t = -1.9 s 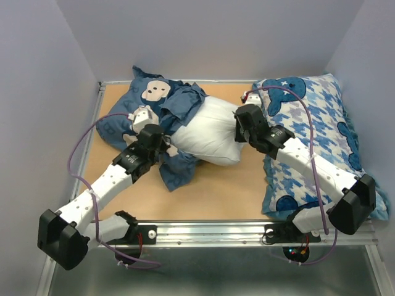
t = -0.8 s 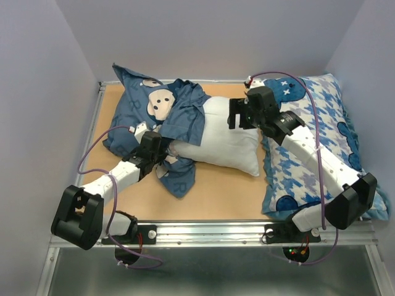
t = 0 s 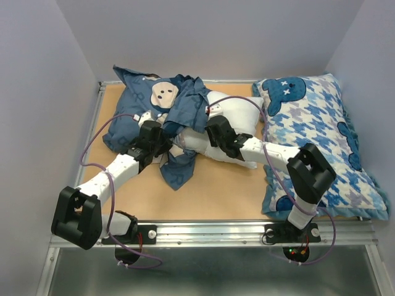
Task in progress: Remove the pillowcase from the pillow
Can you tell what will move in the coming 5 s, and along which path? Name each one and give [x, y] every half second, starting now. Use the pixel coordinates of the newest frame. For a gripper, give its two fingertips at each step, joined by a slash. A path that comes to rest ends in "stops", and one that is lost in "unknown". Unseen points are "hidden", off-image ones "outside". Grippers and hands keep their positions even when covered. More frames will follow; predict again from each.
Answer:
white pillow: [194, 123] [196, 122] [196, 122] [197, 123] [200, 124] [222, 120] [246, 115] [244, 113] [244, 111] [242, 113] [239, 113]
blue cartoon-print pillowcase: [157, 121] [162, 121] [163, 121] [164, 122] [160, 126] [177, 126] [201, 125] [199, 121] [200, 119] [195, 118] [188, 116]
robot's left gripper: [170, 143]/[171, 143] [134, 116]/[152, 105] [110, 152]/[121, 135] [121, 142]/[121, 142] [106, 132]/[106, 132] [86, 143]/[86, 143] [115, 131]/[125, 118] [152, 142]/[166, 136] [177, 153]/[193, 151] [207, 140]/[223, 140] [219, 129]/[223, 128]
robot's right gripper: [211, 137]/[213, 136] [219, 126]/[219, 126] [221, 124]/[221, 124] [221, 124]/[221, 124] [218, 109]/[218, 109] [254, 97]/[254, 97] [257, 89]/[257, 89] [251, 86]/[251, 86] [251, 85]/[251, 85] [249, 87]/[249, 87] [243, 89]/[243, 89]

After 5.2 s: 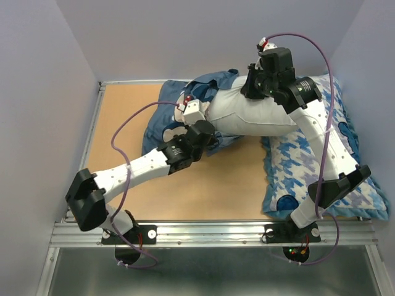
white pillow: [238, 113] [196, 122] [190, 121] [189, 115] [188, 113] [183, 112] [183, 110] [187, 111] [199, 117] [207, 124] [213, 130]
blue cartoon-print pillowcase: [185, 115] [139, 114] [144, 113] [146, 109] [147, 107] [145, 107] [144, 104] [147, 98] [149, 104] [150, 111] [152, 113]
robot's left gripper: [213, 129]/[213, 129] [188, 85]/[188, 85] [188, 111]/[188, 111] [191, 97]/[191, 97] [193, 96]/[193, 96] [184, 93]/[197, 91] [175, 120]/[193, 117] [179, 122]/[181, 122] [139, 114]/[139, 114] [134, 124]/[134, 124] [148, 139]/[148, 139]
robot's right gripper: [243, 89]/[243, 89] [227, 95]/[227, 95] [212, 98]/[219, 98] [222, 66]/[242, 68] [206, 120]/[224, 118] [205, 110]/[205, 110] [206, 107]/[206, 107] [208, 109]/[208, 109] [230, 100]/[230, 100] [234, 97]/[234, 97] [230, 103]/[249, 104]

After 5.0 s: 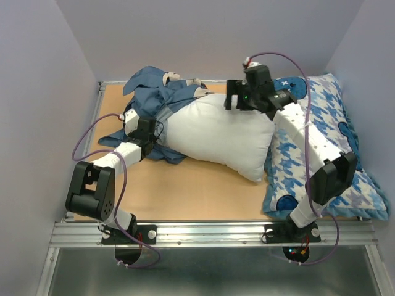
white pillow: [214, 130] [216, 130] [214, 125] [210, 126] [208, 132] [212, 136] [213, 138] [216, 135] [219, 130] [208, 116] [210, 114]
blue cartoon-print pillowcase: [152, 113] [152, 113] [150, 113] [150, 114] [153, 117] [158, 115] [165, 117] [169, 114] [170, 120] [150, 113] [147, 111]
robot's left gripper: [148, 139]/[148, 139] [149, 138]/[149, 138] [153, 137]/[153, 137] [159, 121]/[175, 117] [163, 141]/[180, 134] [145, 127]/[145, 127] [134, 120]/[134, 120] [140, 117]/[140, 117] [144, 144]/[144, 144] [140, 145]/[140, 145] [140, 144]/[140, 144]
robot's right gripper: [225, 104]/[245, 104] [190, 136]/[209, 127] [191, 131]/[191, 131] [196, 107]/[196, 107] [198, 110]/[198, 110] [200, 107]/[200, 107] [199, 105]/[199, 105] [201, 107]/[201, 107] [210, 106]/[212, 106] [193, 107]/[214, 102] [165, 136]/[182, 125]

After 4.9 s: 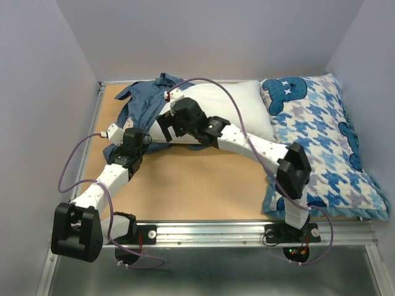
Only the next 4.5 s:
white pillow: [210, 113] [209, 114] [210, 122] [209, 125] [211, 116] [218, 106] [208, 120] [203, 127] stops
blue cartoon-print pillowcase: [147, 112] [145, 109] [155, 114] [156, 127] [153, 140] [155, 140] [153, 142] stops
robot's left gripper: [140, 144]/[140, 144] [140, 141]/[140, 141] [129, 119]/[129, 119] [126, 125]/[126, 125] [105, 137]/[105, 137] [104, 129]/[106, 127] [104, 122]/[116, 111] [134, 112]/[148, 109] [130, 121]/[146, 121] unknown
robot's right gripper: [164, 129]/[182, 118] [172, 127]/[172, 127] [183, 116]/[183, 116] [196, 116]/[196, 116] [222, 91]/[222, 91] [215, 73]/[215, 73] [183, 103]/[183, 103] [185, 111]/[201, 110] [228, 126]/[246, 126] unknown

